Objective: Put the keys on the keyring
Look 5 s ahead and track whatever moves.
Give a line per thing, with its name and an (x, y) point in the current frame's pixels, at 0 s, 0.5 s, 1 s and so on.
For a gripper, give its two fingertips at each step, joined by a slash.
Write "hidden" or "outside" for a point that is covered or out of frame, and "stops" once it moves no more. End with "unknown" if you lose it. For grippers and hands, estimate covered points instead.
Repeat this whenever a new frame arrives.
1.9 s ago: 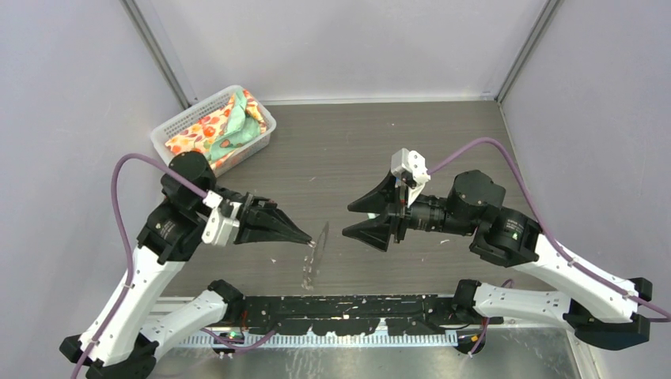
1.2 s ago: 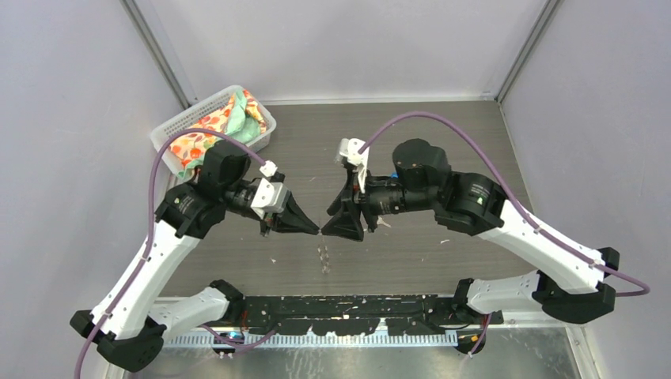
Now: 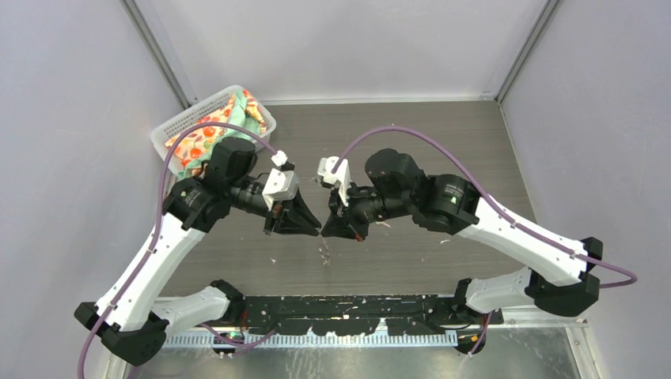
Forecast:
robot's right gripper: (323, 233)/(323, 233) (319, 231)/(319, 231) (318, 226)/(318, 226) (320, 225)/(320, 225) (319, 226)/(319, 226) (322, 230)/(326, 218) (323, 232)/(328, 214) (320, 240)/(322, 227) (317, 236)/(317, 235) (323, 235)/(323, 235) (315, 222)/(315, 222)

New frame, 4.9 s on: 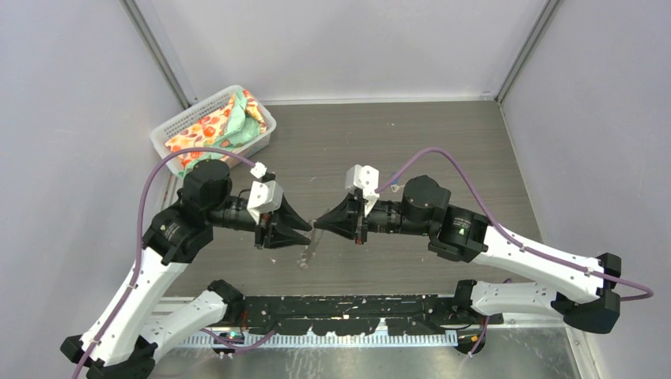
metal keyring plate: (310, 246) (316, 244) (322, 242) (324, 233) (320, 229) (322, 218) (316, 228) (300, 228) (300, 231) (305, 237) (305, 239)
robot's left gripper: (312, 229)/(311, 240) (313, 227)/(313, 235) (314, 221)/(314, 233) (312, 211)/(316, 237) (304, 212)/(307, 226) (300, 207)/(299, 221) (305, 194)/(306, 202) (304, 193)/(306, 200) (302, 208)/(303, 210) (302, 215)/(302, 216) (302, 218)/(302, 220)
robot's right gripper: (315, 223)/(315, 223) (320, 222)/(320, 222) (323, 215)/(323, 215) (321, 211)/(321, 211) (319, 213)/(319, 213) (323, 194)/(323, 194) (311, 202)/(311, 202) (302, 206)/(302, 206) (301, 202)/(301, 202) (301, 211)/(301, 211) (301, 215)/(301, 215)

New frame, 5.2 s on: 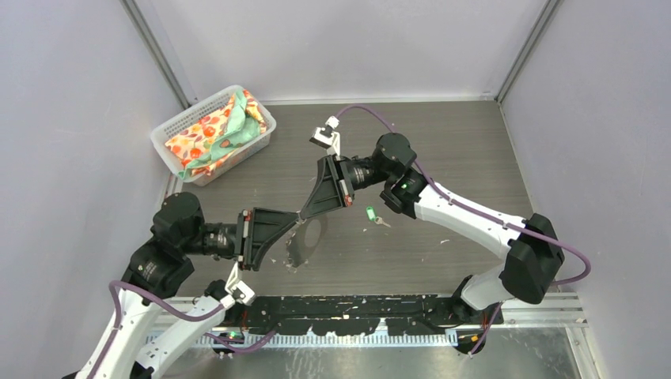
metal keyring plate: (304, 240) (304, 241) (301, 244) (301, 246) (301, 251) (303, 256) (299, 257) (297, 256) (301, 254) stops
robot's left gripper: (299, 216)/(299, 220) (299, 212)/(298, 216) (300, 214)/(300, 215) (296, 225)/(296, 226) (283, 240)/(282, 240) (289, 237)/(289, 238) stops
robot's right gripper: (301, 216)/(301, 216) (302, 217)/(302, 217) (301, 217)/(301, 217) (300, 213)/(298, 213) (329, 186)/(333, 177) (328, 230)/(330, 211) (302, 246)/(303, 232) (296, 240)/(296, 232) (296, 241)/(297, 234) (298, 236)/(299, 228) (295, 239)/(295, 236)

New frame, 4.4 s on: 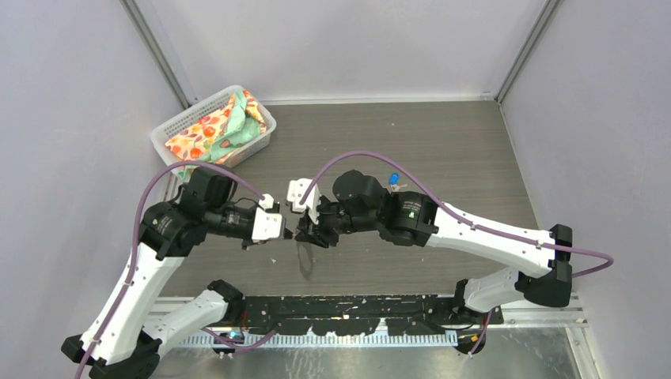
robot's left gripper: (292, 236)/(292, 237) (292, 237)/(292, 238) (291, 237)/(291, 238) (294, 228)/(293, 245) (294, 224)/(293, 243) (296, 231)/(295, 242) (299, 230)/(299, 239) (299, 231)/(299, 238) (298, 236)/(298, 236) (291, 246)/(291, 247) (289, 250)/(289, 251)
robot's right gripper: (297, 237)/(299, 228) (295, 239)/(296, 234) (293, 238)/(293, 238) (295, 233)/(295, 233) (304, 229)/(304, 229) (305, 236)/(305, 236) (303, 235)/(303, 235) (299, 233)/(299, 233) (297, 234)/(297, 234) (330, 228)/(339, 206) (369, 186)/(390, 182)

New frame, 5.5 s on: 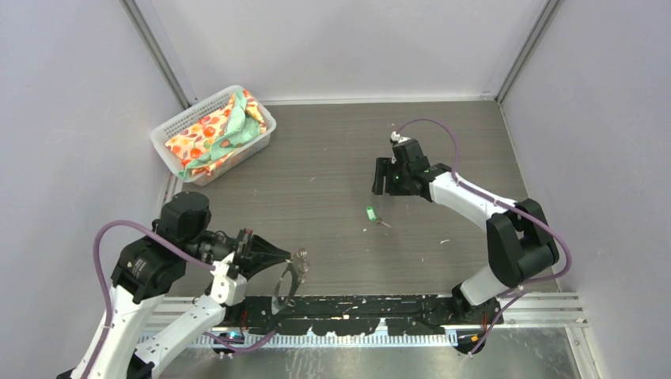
metal keyring plate: (289, 281) (305, 260) (309, 257) (312, 260) (312, 259) (310, 261) (306, 256) (308, 252) (310, 257) stops
robot's left gripper: (291, 256)/(291, 256) (302, 248)/(301, 248) (303, 244)/(303, 245) (305, 240)/(305, 241) (305, 240)/(305, 240) (305, 236)/(305, 241) (301, 227)/(300, 240) (303, 228)/(303, 239) (304, 234)/(304, 239) (301, 234)/(300, 245) (303, 232)/(303, 237)
robot's right gripper: (374, 190)/(393, 191) (333, 198)/(340, 183) (314, 248)/(316, 234) (310, 243)/(311, 232) (305, 241)/(306, 238) (306, 238)/(306, 238) (307, 233)/(307, 233) stops

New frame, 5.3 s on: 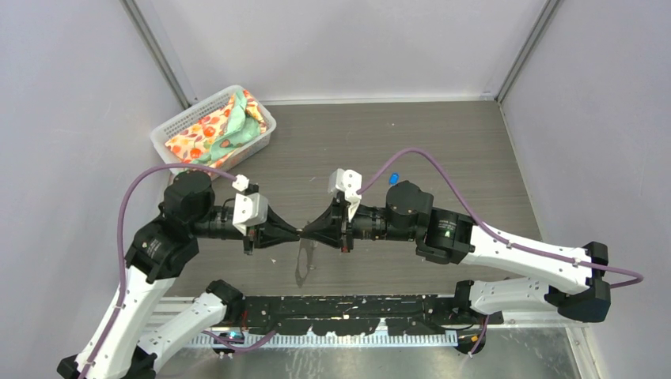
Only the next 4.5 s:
metal keyring plate: (305, 257) (307, 255) (305, 257) (295, 271) (294, 275) (295, 278) (294, 277) (293, 276) stops
robot's left gripper: (302, 233)/(301, 236) (301, 232)/(301, 232) (299, 246)/(299, 247) (292, 258)/(292, 259) stops
robot's right gripper: (301, 231)/(301, 231) (298, 237)/(300, 226) (346, 194)/(359, 176) (383, 181)/(402, 180) (383, 187)/(402, 188) (387, 173)/(400, 174) (389, 183)/(400, 183) (390, 185)/(397, 185) stops

